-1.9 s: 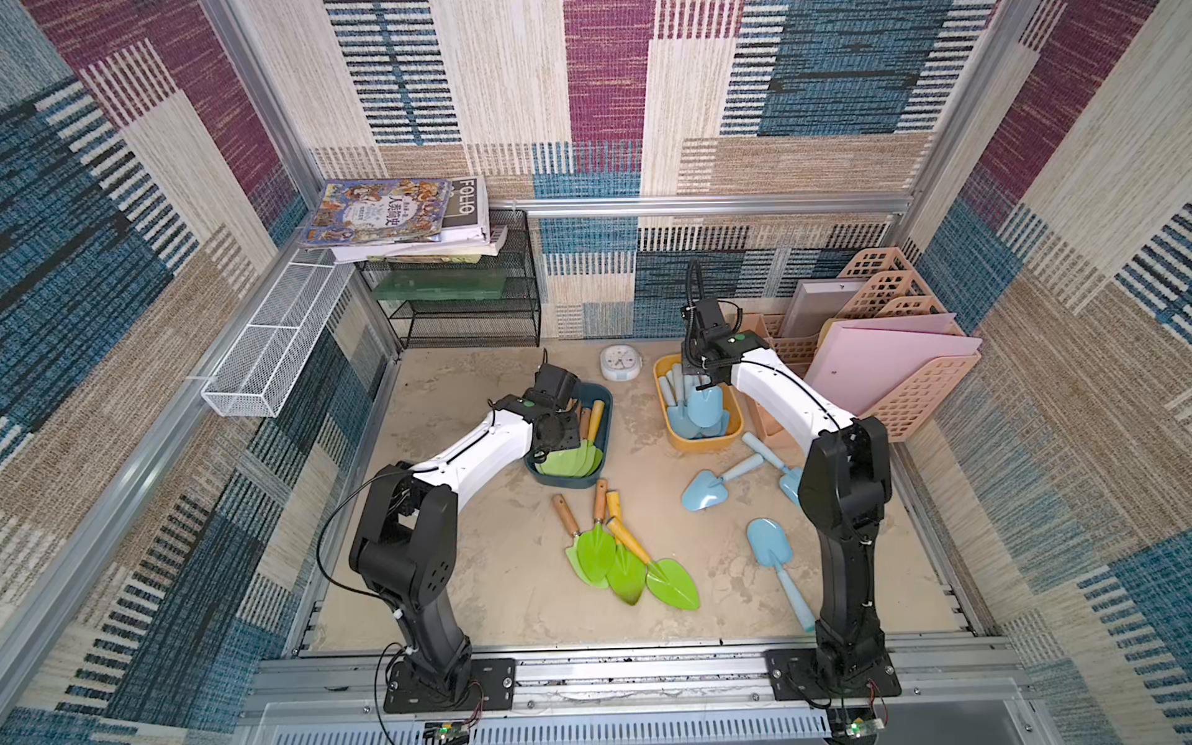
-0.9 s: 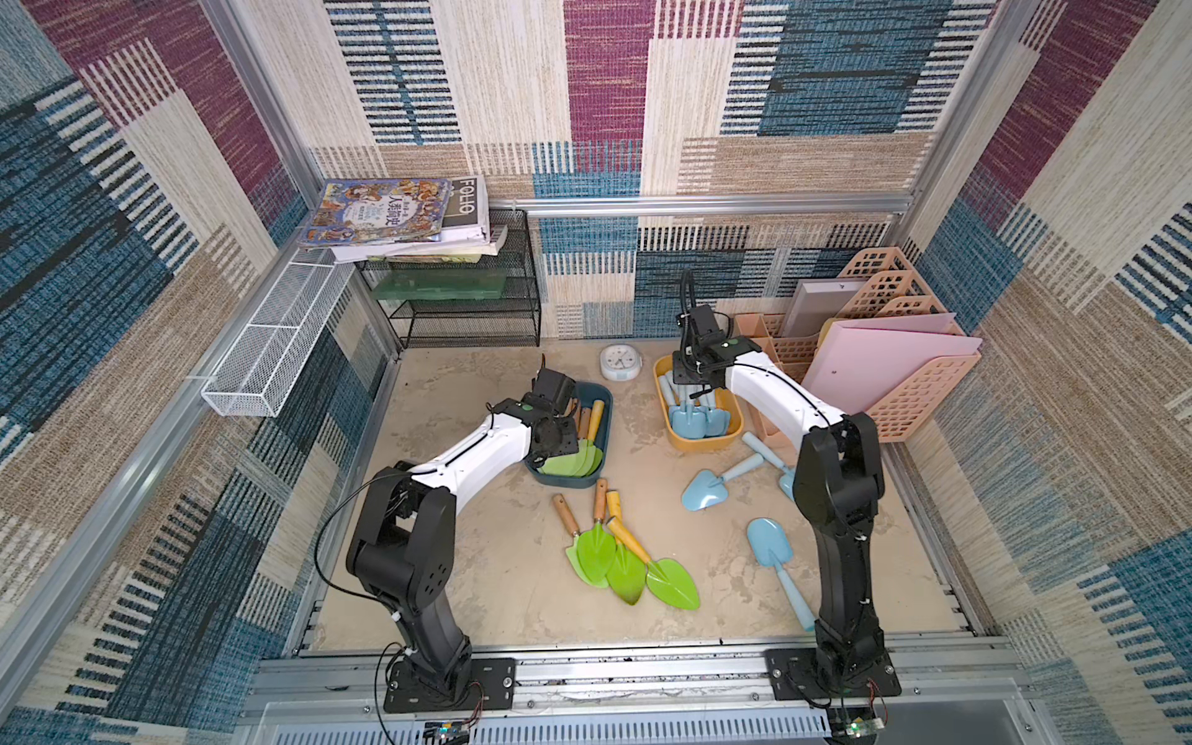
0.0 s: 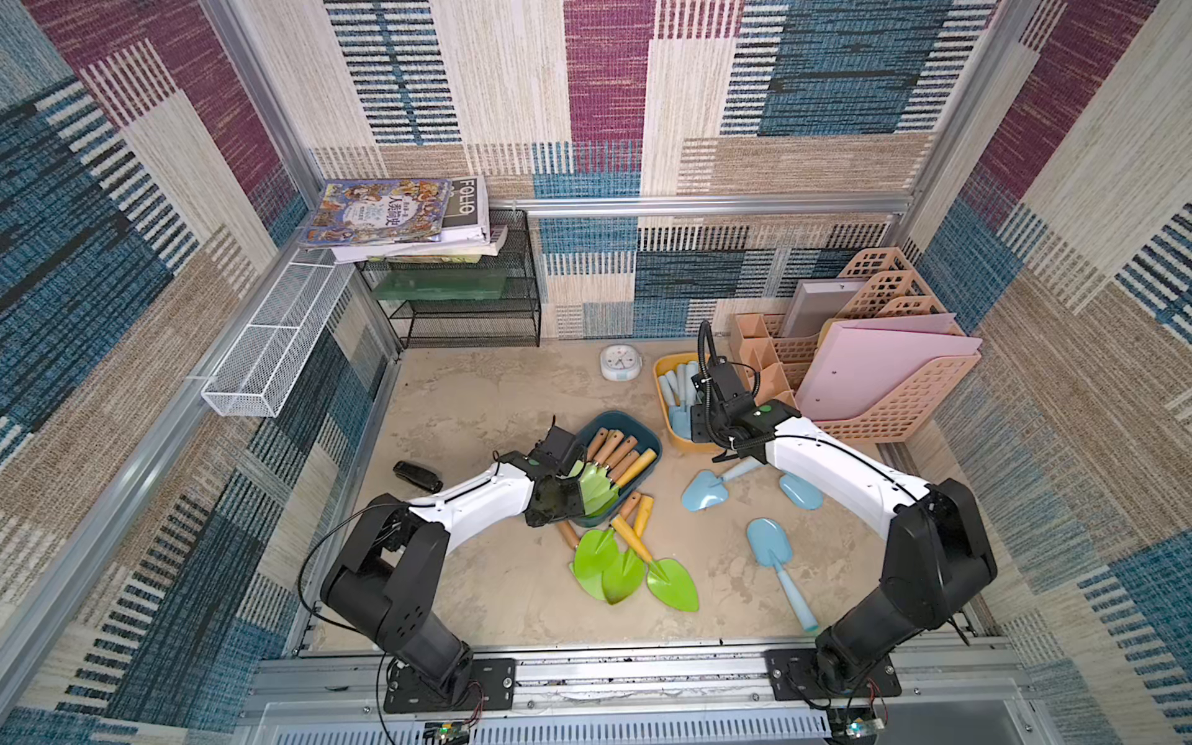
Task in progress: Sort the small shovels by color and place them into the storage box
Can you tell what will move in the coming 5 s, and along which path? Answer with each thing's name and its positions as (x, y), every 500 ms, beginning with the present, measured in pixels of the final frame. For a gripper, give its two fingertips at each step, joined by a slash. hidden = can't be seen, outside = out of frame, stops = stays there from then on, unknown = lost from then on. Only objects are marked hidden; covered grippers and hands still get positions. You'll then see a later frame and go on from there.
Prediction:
dark teal storage box: (609, 467) (634, 482) (629, 476) (607, 463) (610, 428) (618, 412) stops
square green shovel with wooden handle: (583, 557) (575, 563) (575, 585) (574, 598) (574, 602) (574, 602) (574, 602) (574, 602) (574, 602) (579, 545) (587, 450)
green shovel with yellow handle: (629, 551) (636, 573) stops
green shovel with yellow handle: (656, 566) (665, 591) stops
left gripper: (568, 518)/(579, 510) (571, 508)/(584, 502) (567, 503)/(580, 497) (554, 503)/(567, 497) (568, 480)/(580, 473) (587, 470)/(598, 462) (578, 480)/(593, 470) (562, 512)/(582, 503) (553, 557)/(575, 549) (562, 520)/(581, 516) (583, 428)/(598, 429)

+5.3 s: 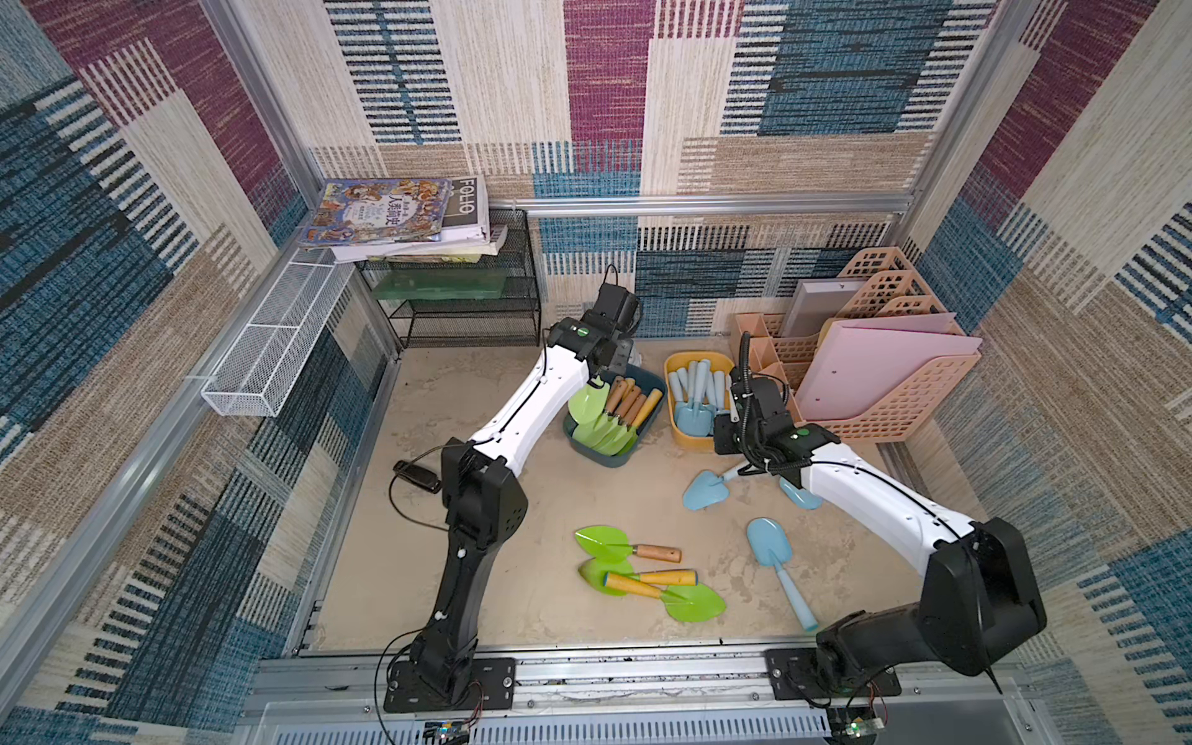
square green shovel with wooden handle: (592, 393) (597, 401) (602, 409) (603, 415) (603, 415) (603, 415) (604, 415) (612, 414) stops
left gripper: (596, 372)/(607, 376) (606, 381)/(618, 385) (614, 388)/(627, 392) (606, 388)/(626, 393) (579, 385)/(598, 389) (574, 399)/(591, 402) (573, 416)/(590, 417) (578, 442)/(596, 438) (585, 448)/(603, 440) (577, 451)/(594, 443) (574, 453)/(590, 445)
right gripper: (717, 453)/(738, 453) (716, 454)/(737, 454) (715, 454)/(736, 454) (716, 455)/(736, 455) (717, 456)/(738, 456) (717, 457)/(738, 457) (719, 459)/(739, 459) (752, 476)/(769, 486) (783, 479)/(797, 499) (754, 466)/(769, 486) (732, 466)/(745, 484)

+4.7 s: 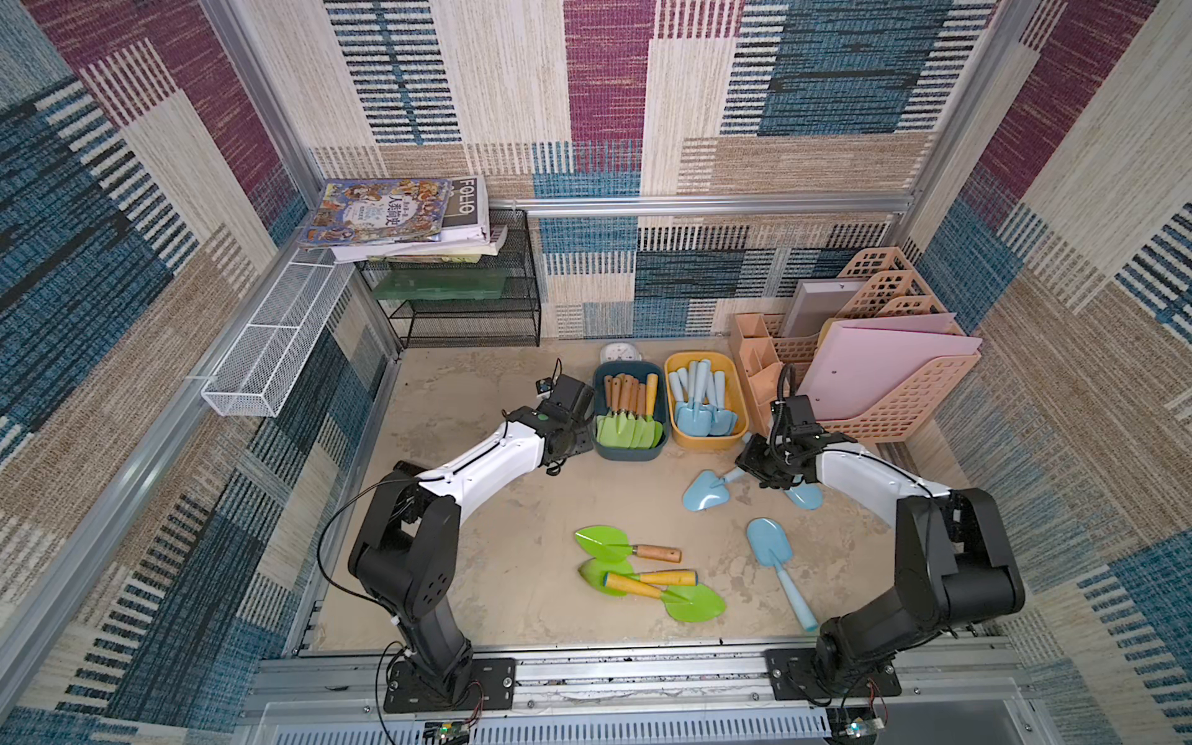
pointed light blue shovel: (721, 484) (721, 486) (733, 495) (703, 480) (676, 474) (661, 470) (647, 464) (635, 462) (628, 460) stops
left gripper: (574, 453)/(590, 445) (574, 453)/(590, 445) (581, 454)/(597, 445) (633, 448)/(636, 429) (667, 445)/(665, 422) (661, 440)/(660, 423) (644, 438)/(648, 424) (631, 438)/(639, 426) (618, 438)/(629, 430) stops
right gripper: (739, 462)/(754, 482) (726, 469)/(739, 484) (728, 477)/(742, 489) (695, 458)/(703, 470) (665, 448)/(671, 460) (654, 448)/(659, 459) (641, 453)/(649, 465) (631, 462)/(640, 477) (631, 469)/(639, 488) (628, 474)/(635, 495) (626, 482)/(636, 506)

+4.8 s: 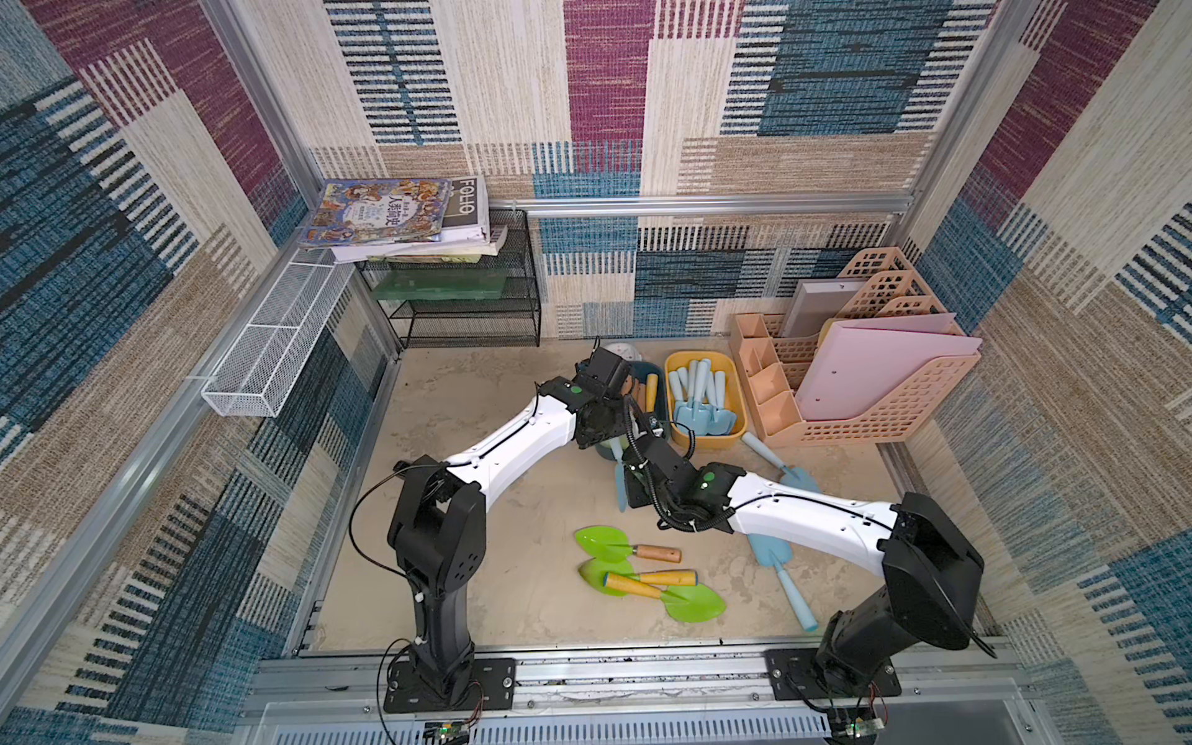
pointed light blue shovel: (618, 464) (632, 459) (635, 454) (639, 449) (641, 447) (641, 449) (670, 423) (706, 390) (717, 390) stops
left gripper: (611, 441)/(624, 436) (620, 431)/(632, 423) (624, 428)/(635, 421) (626, 427)/(637, 419) (624, 427)/(635, 419) (621, 430)/(632, 422) (602, 435)/(616, 426) (580, 442)/(596, 429) (577, 445)/(594, 432) (579, 444)/(596, 431) (604, 481)/(618, 465)
right gripper: (626, 477)/(633, 499) (626, 491)/(641, 516) (654, 477)/(669, 503) (635, 484)/(652, 508) (639, 475)/(654, 492) (647, 469)/(660, 481) (676, 444)/(687, 456) (710, 416)/(718, 427) (720, 410)/(728, 422) (718, 405)/(727, 424) (731, 414)/(740, 434)

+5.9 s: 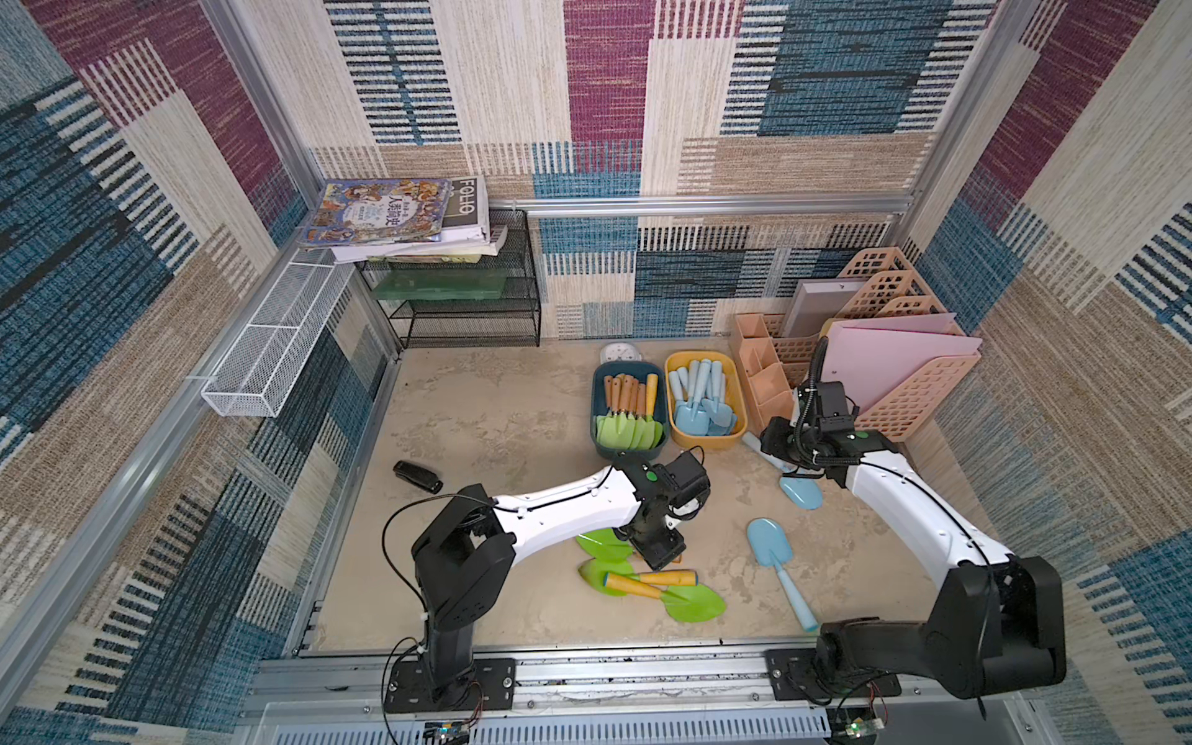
pointed green shovel with wooden handle: (626, 546) (626, 545) (626, 538) (627, 498) (630, 426) (632, 405) (634, 412) stops
left gripper: (659, 566)/(667, 542) (660, 560)/(664, 542) (661, 543)/(660, 528) (655, 492)/(652, 479) (636, 412)/(644, 408) (630, 391)/(643, 391) (632, 400)/(650, 400) (627, 413)/(644, 409) (616, 436)/(627, 426) (611, 445)/(620, 432) (612, 445)/(622, 432)
right gripper: (762, 436)/(771, 454) (765, 437)/(774, 456) (770, 442)/(779, 461) (771, 446)/(780, 464) (770, 448)/(779, 467) (767, 450)/(777, 468) (768, 452)/(778, 470) (767, 456)/(778, 467) (762, 463)/(777, 459) (761, 467)/(777, 459) (760, 473)/(775, 470)

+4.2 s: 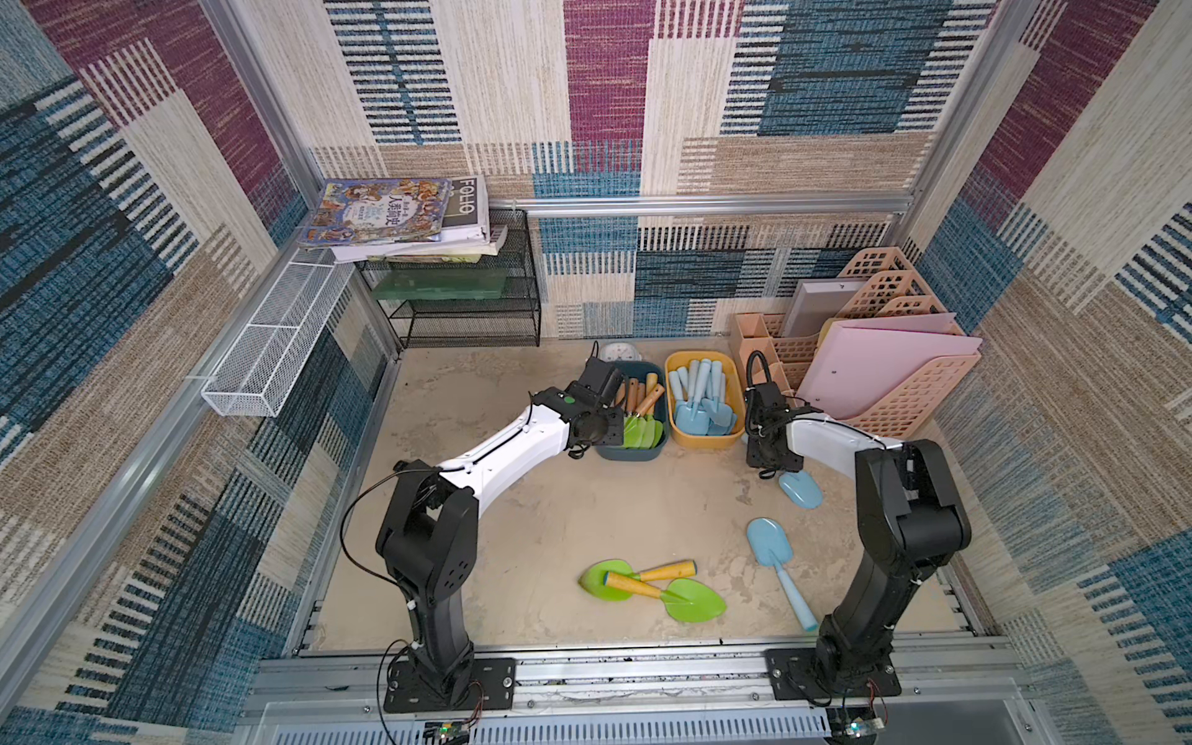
light blue shovel: (784, 473) (780, 472) (767, 477) (760, 489) (762, 487) (740, 469) (714, 464) (696, 461) (689, 431) (699, 397) (701, 398)
left gripper: (611, 445)/(620, 432) (611, 445)/(621, 432) (613, 445)/(622, 432) (613, 445)/(622, 432) (617, 441)/(625, 424) (652, 430)/(654, 409) (688, 421)/(686, 399) (699, 416)/(696, 398) (704, 390)/(703, 376) (701, 364)/(707, 356) (695, 376)/(709, 375)
right gripper: (760, 466)/(777, 456) (761, 469)/(776, 463) (758, 475)/(773, 474) (753, 479)/(768, 481) (756, 464)/(769, 470) (734, 438)/(743, 449) (703, 431)/(711, 443) (686, 429)/(695, 442) (693, 420)/(698, 437) (724, 418)/(730, 437) (740, 427)/(748, 446)

